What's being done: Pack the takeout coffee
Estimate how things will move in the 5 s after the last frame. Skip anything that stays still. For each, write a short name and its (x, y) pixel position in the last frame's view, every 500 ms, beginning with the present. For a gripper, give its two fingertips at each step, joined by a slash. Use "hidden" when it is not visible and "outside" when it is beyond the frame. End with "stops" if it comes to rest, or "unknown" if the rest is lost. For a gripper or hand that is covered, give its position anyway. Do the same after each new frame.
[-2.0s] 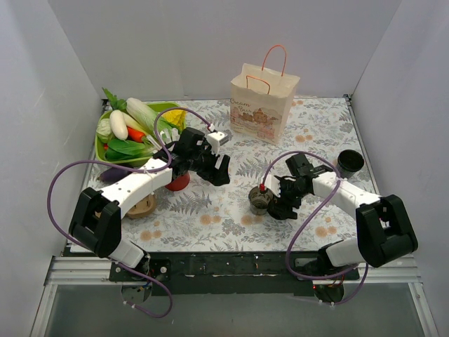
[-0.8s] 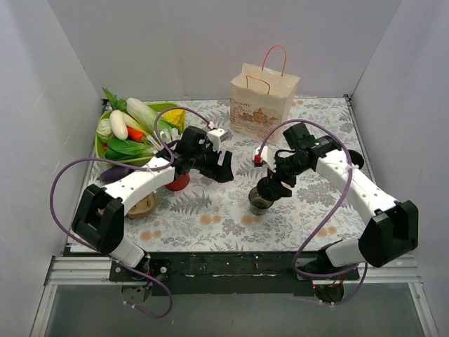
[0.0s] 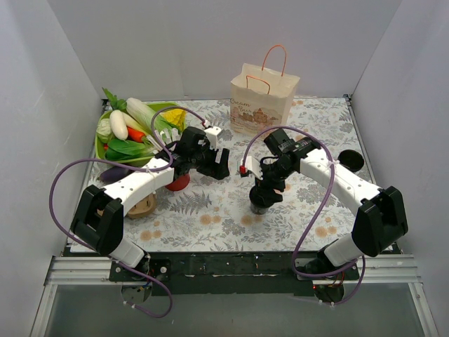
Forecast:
black cup lid: (262, 197) (261, 195) (261, 195) (261, 197) (260, 196) (257, 196) (254, 196) (253, 195) (255, 194) (257, 195) (261, 196)
robot's left gripper: (213, 166)/(229, 173) (213, 166)/(229, 173) (213, 167)/(229, 173) (213, 167)/(230, 174) (230, 181)/(242, 186) (240, 188)/(248, 191) (246, 191)/(253, 192) (245, 190)/(253, 191) (246, 188)/(254, 189) stops
robot's right gripper: (265, 203)/(264, 186) (264, 198)/(263, 181) (264, 202)/(263, 185) (264, 203)/(263, 186) (262, 205)/(261, 188) (259, 204)/(258, 187) (256, 205)/(255, 188) (255, 201)/(255, 184) (257, 200)/(259, 183) (259, 201)/(261, 184) (260, 200)/(263, 184)

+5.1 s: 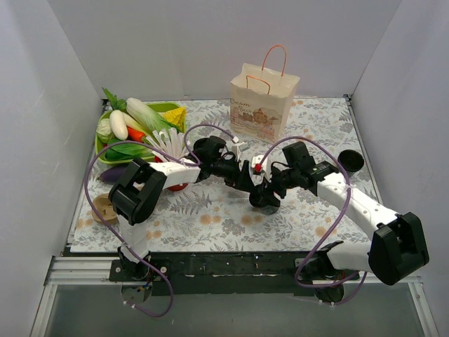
dark coffee cup: (265, 199) (271, 199) (275, 195) (276, 194) (278, 192) (276, 192) (273, 191) (273, 193) (274, 195) stops
black cup lid: (262, 197) (267, 196) (270, 193) (271, 191) (276, 189) (275, 187) (273, 187) (273, 189) (275, 191) stops
robot's left gripper: (248, 189)/(255, 191) (241, 193)/(249, 195) (243, 194)/(249, 196) (253, 183)/(259, 184) (263, 187)/(269, 187) (268, 186)/(276, 186) (265, 185)/(274, 186) (265, 187)/(275, 188) stops
robot's right gripper: (260, 201)/(263, 185) (266, 201)/(270, 185) (268, 199)/(275, 183) (269, 196)/(278, 181) (273, 194)/(282, 180) (273, 192)/(282, 178) (270, 192)/(279, 178) (271, 196)/(280, 180) (272, 198)/(281, 183) (273, 195)/(283, 180) (283, 172)/(294, 170)

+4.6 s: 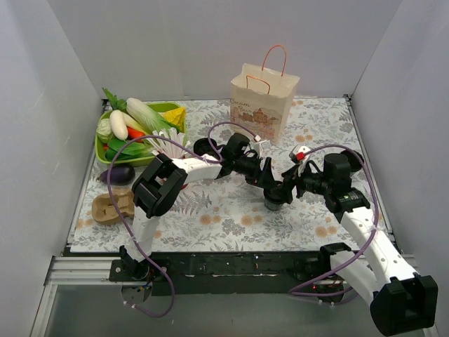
robot's left gripper: (268, 189)/(277, 190) (268, 188)/(277, 190) (268, 188)/(277, 190) (268, 188)/(277, 190) (268, 188)/(276, 191) (268, 188)/(276, 191) (267, 188)/(276, 192) (265, 188)/(275, 194) (265, 189)/(274, 195) (261, 162)/(274, 172) (201, 126)/(225, 129)
robot's right gripper: (271, 189)/(282, 174) (286, 175)/(295, 176) (286, 192)/(292, 194) (286, 194)/(290, 195) (288, 197)/(290, 198) (288, 198)/(289, 201) (288, 199)/(289, 200) (291, 195)/(294, 197) (293, 185)/(297, 186) (281, 183)/(289, 170) (253, 190)/(250, 172)

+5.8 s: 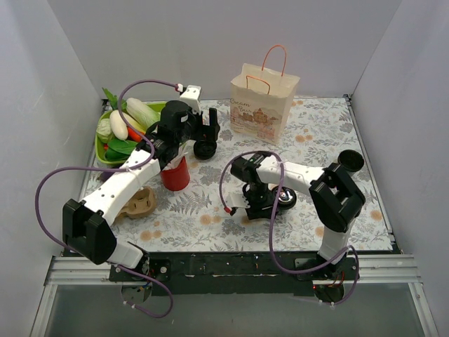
dark coffee cup: (282, 201) (308, 204) (325, 207) (332, 209) stops
black cup lid: (284, 197) (310, 200) (328, 204) (335, 205) stops
robot's left gripper: (194, 122)/(219, 127) (197, 124)/(221, 129) (184, 117)/(208, 128) (126, 139)/(154, 150) (121, 179)/(146, 189) (107, 167)/(117, 186) (122, 185)/(124, 203) (122, 190)/(122, 207) (123, 194)/(123, 210) (122, 197)/(122, 208) (120, 200)/(120, 206)
robot's right gripper: (273, 218)/(268, 207) (295, 218)/(292, 206) (311, 221)/(310, 209) (268, 187)/(272, 170) (260, 185)/(266, 170) (260, 184)/(265, 170) (263, 188)/(268, 174) stops

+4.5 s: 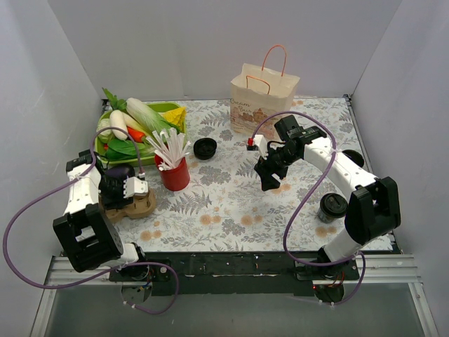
brown cardboard cup carrier: (124, 204) (124, 204) (124, 204) (124, 204) (119, 201) (116, 189) (122, 168) (121, 134) (117, 101) (117, 89) (120, 86)
paper bag with orange handles: (262, 103) (262, 103) (262, 103) (262, 103) (262, 103) (262, 103) (262, 103) (261, 105) (256, 118) (254, 131) (254, 138)
robot's left gripper: (122, 198)/(122, 208) (120, 198)/(120, 208) (120, 194)/(121, 207) (122, 199)/(122, 210) (117, 200)/(118, 207) (108, 186)/(109, 193) (119, 171)/(125, 175) (117, 133)/(123, 134) (114, 104)/(120, 105) (111, 85)/(117, 86) (116, 81)/(121, 83)
robot's right gripper: (262, 189)/(267, 175) (262, 189)/(267, 176) (261, 186)/(265, 172) (261, 186)/(266, 172) (260, 185)/(265, 172) (254, 175)/(259, 162) (260, 76)/(270, 64) (257, 102)/(265, 91) (261, 124)/(261, 123) (255, 163)/(256, 159) (256, 133)/(262, 118)

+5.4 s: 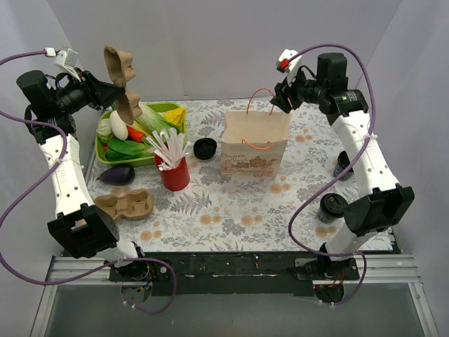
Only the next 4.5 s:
brown cardboard cup carrier: (122, 84) (123, 85) (122, 85) (125, 70) (153, 59) (197, 58) (214, 86) (230, 115) (243, 136) (239, 147)
paper bag with orange handles: (254, 144) (253, 143) (253, 143) (249, 138) (250, 145) (255, 161) (252, 163) (248, 165) (246, 174) (243, 176)
robot's left gripper: (119, 87)/(124, 88) (120, 88)/(125, 89) (120, 88)/(124, 89) (117, 71)/(122, 73) (143, 63)/(147, 66) (189, 59)/(193, 63) (199, 106)/(201, 113) (234, 118)/(234, 126) (239, 136)/(238, 144) (236, 146)/(235, 154)
robot's right gripper: (270, 100)/(278, 89) (272, 105)/(278, 94) (270, 113)/(275, 102) (265, 112)/(265, 111) (265, 120)/(265, 120) (270, 140)/(270, 140) (268, 139)/(268, 139) (266, 142)/(266, 142) (261, 146)/(261, 146) (261, 147)/(261, 147)

